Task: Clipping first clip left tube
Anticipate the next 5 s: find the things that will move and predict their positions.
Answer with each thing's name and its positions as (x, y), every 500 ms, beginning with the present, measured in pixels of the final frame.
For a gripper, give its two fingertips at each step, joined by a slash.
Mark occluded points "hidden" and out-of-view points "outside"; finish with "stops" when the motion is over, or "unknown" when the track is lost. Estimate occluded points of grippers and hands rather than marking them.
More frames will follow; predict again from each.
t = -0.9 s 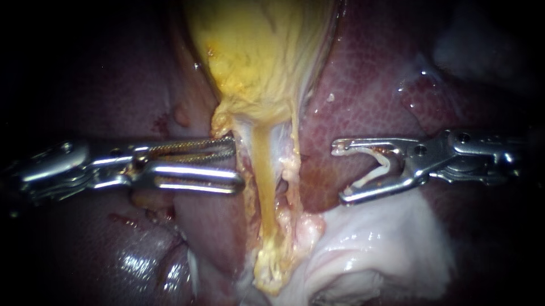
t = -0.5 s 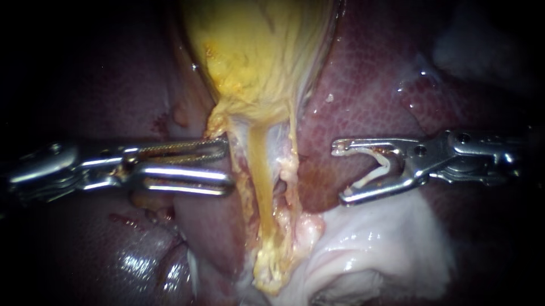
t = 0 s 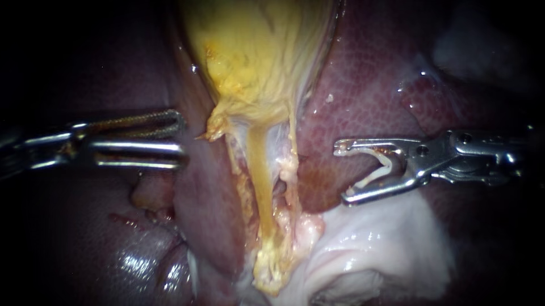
white surgical clip: (370, 167) (369, 167) (367, 167) (356, 172) (330, 187) (303, 202) (282, 212) (264, 226) (251, 244) (243, 249) (241, 249)
yellow gallbladder with duct: (258, 85) (258, 85) (259, 84) (258, 83) (252, 81) stops
left gripper: (182, 119)/(186, 158) (209, 106)/(217, 144) (221, 116)/(228, 134) (221, 119)/(227, 126) (203, 114)/(209, 121) (185, 108)/(191, 115) (183, 110)/(189, 117) (185, 110)/(191, 118) (191, 108)/(197, 116) (199, 107)/(205, 115) (200, 107)/(206, 115)
right gripper: (334, 148)/(342, 200) (333, 148)/(341, 200) (331, 147)/(339, 199) (321, 153)/(328, 204) (297, 167)/(304, 217) (273, 182)/(279, 230) (255, 191)/(258, 240) (239, 208)/(243, 256) (224, 228)/(234, 274) (215, 234)/(225, 276) (213, 235)/(224, 275)

